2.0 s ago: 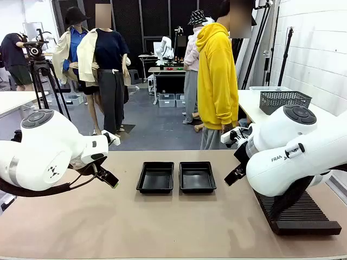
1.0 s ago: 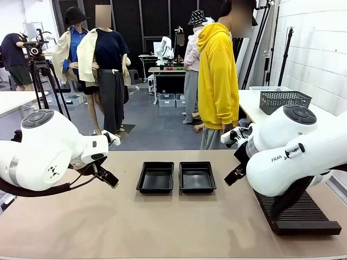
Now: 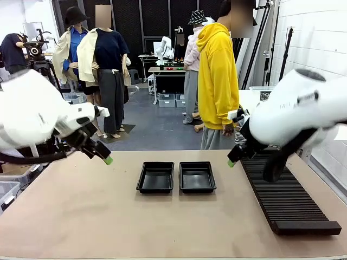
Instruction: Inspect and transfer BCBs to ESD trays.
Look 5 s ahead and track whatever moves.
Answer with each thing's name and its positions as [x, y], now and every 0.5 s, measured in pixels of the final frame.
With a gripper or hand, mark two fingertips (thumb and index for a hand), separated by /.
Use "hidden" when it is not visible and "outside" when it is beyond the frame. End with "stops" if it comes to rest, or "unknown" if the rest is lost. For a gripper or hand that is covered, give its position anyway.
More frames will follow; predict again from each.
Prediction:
green circuit board: hidden hidden hidden hidden hidden hidden [265, 80] [250, 78] [247, 81] [246, 81] [244, 89]
hand on the left: [233, 131]/[229, 136] [244, 118]/[242, 123] [276, 88]/[275, 94] [283, 101]/[287, 105] [283, 101]/[287, 105] [277, 88]/[280, 91] [265, 78]/[268, 81] [248, 76]/[251, 80] [245, 79]/[249, 82] [244, 81]/[247, 85] [240, 87]/[242, 92]
hand on the right: outside outside [238, 123]/[237, 128] [237, 122]/[238, 128] [237, 122]/[237, 128] [237, 122]/[237, 128] [239, 105]/[241, 110] [245, 74]/[249, 77] [244, 79]/[248, 83] [247, 84]/[250, 86] [246, 87]/[250, 91]
robot's left gripper: [110, 163]/[94, 157] [96, 137]/[86, 140] [59, 124]/[57, 136] [40, 123]/[41, 138] stops
robot's right gripper: [248, 157]/[231, 165] [255, 141]/[242, 138] [288, 132]/[290, 118] [307, 135]/[318, 120] stops

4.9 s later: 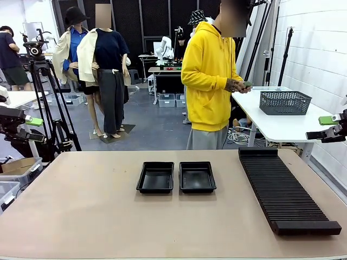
green circuit board: [246, 84] [241, 113] [260, 157] [270, 169] [279, 179] stops
hand on the left: [242, 83]/[244, 88] [238, 107]/[240, 114] [257, 150]/[263, 156] [267, 163]/[274, 169] [277, 173]/[284, 181] [262, 139]/[270, 135] [242, 122]/[245, 127] [248, 106]/[249, 112] [263, 97]/[264, 102] [280, 99]/[284, 103] [284, 101]/[288, 104]
hand on the right: [247, 86]/[250, 89] [240, 92]/[244, 98] [237, 98]/[236, 106] [238, 99]/[239, 107] [239, 100]/[241, 107] [236, 96]/[235, 104] [238, 92]/[238, 98] [243, 90]/[244, 95] [247, 89]/[248, 93] [249, 89]/[248, 93] [250, 89]/[248, 92]
robot's right gripper: [307, 136]/[319, 121] [307, 136]/[319, 121] [307, 136]/[319, 121] [307, 136]/[319, 121] [307, 136]/[319, 121] [307, 136]/[319, 121] [307, 136]/[319, 121] [307, 136]/[319, 121] [303, 126]/[309, 115] [299, 128]/[298, 130] [297, 134]/[295, 146]

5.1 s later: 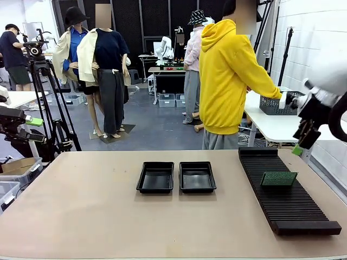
green circuit board: hidden hidden [256, 79] [254, 97] [257, 119] [263, 144] [267, 159] stops
hand on the left: [284, 101]/[288, 105] [279, 86]/[278, 91] [257, 77]/[260, 80] [252, 94]/[254, 100] [255, 116]/[257, 122] [263, 140]/[267, 145] [268, 152]/[274, 156] [271, 146]/[279, 147] [273, 141]/[283, 138] [254, 123]/[257, 125] [242, 108]/[240, 114]
hand on the right: [250, 88]/[248, 92] outside outside [245, 92]/[249, 97] [245, 94]/[248, 100] [245, 97]/[245, 104] [245, 98]/[244, 106] [245, 97]/[244, 104] [245, 97]/[244, 103] [245, 92]/[245, 97] [246, 88]/[245, 93]
robot's right gripper: [296, 137]/[295, 151] [296, 150]/[300, 167] [287, 150]/[291, 168] [281, 160]/[285, 178] [279, 165]/[283, 182] [308, 149]/[310, 166] [325, 163]/[330, 180] [325, 159]/[329, 176] stops

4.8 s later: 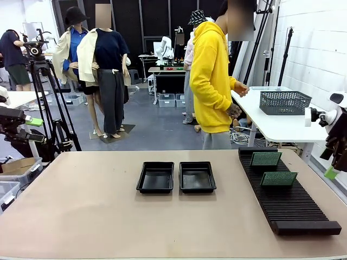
hand on the left: [239, 111]/[237, 117] [246, 103]/[243, 109] [261, 93]/[259, 100] [279, 91]/[279, 96] [281, 100]/[284, 104] [282, 92]/[285, 96] [283, 84]/[286, 88] [270, 77]/[272, 82] [259, 81]/[260, 85] [257, 80]/[259, 84] [257, 77]/[260, 82]
hand on the right: [246, 88]/[245, 94] [245, 87]/[244, 92] [245, 86]/[243, 91] outside outside outside outside outside [254, 82]/[256, 86] [256, 76]/[260, 83] [258, 69]/[266, 80]
robot's right gripper: [325, 159]/[329, 176] [325, 159]/[329, 176] [312, 150]/[315, 169] [285, 150]/[291, 169] [277, 153]/[285, 170] [278, 161]/[286, 177] [279, 165]/[287, 181] [275, 166]/[283, 181] [277, 166]/[284, 181] [277, 168]/[283, 180] [278, 173]/[281, 179]

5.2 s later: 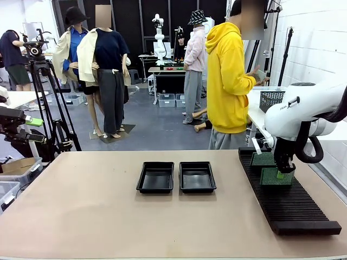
green circuit board: [277, 177] [277, 177] [278, 176] [284, 162] [286, 150] [272, 149] [259, 148] [231, 142] [203, 136] [187, 133] [187, 135]
hand on the left: [257, 76]/[261, 81] [258, 77]/[262, 81] [262, 77]/[266, 80] [265, 79]/[269, 82] [267, 80]/[272, 84] [268, 76]/[272, 80] [268, 73]/[272, 76] outside outside outside outside
hand on the right: [259, 67]/[268, 79] [259, 72]/[268, 76] [260, 74]/[268, 77] [259, 75]/[268, 79] [259, 75]/[268, 80] outside outside outside outside outside outside
robot's right gripper: [279, 176]/[280, 178] [280, 177]/[281, 178] [280, 176]/[280, 177] [283, 163]/[284, 164] [289, 149]/[289, 149] [283, 146]/[283, 146] [258, 146]/[257, 146] [218, 129]/[218, 129] [193, 133]/[193, 133] [187, 133]/[186, 132] [187, 134]/[186, 133]

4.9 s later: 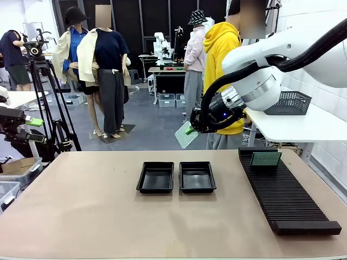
green circuit board: [187, 135] [187, 135] [181, 134] [170, 147] [164, 156] [158, 166] [155, 172] [156, 174] [157, 176] [159, 179] [159, 179]
robot's right gripper: [187, 134]/[186, 133] [187, 134]/[186, 133] [180, 133]/[180, 133] [168, 145]/[168, 145] [165, 154]/[165, 154] [158, 164]/[158, 164] [157, 169]/[157, 168] [156, 169]/[155, 168] [159, 170]/[152, 165] [166, 165]/[151, 155] [184, 161]/[163, 154]

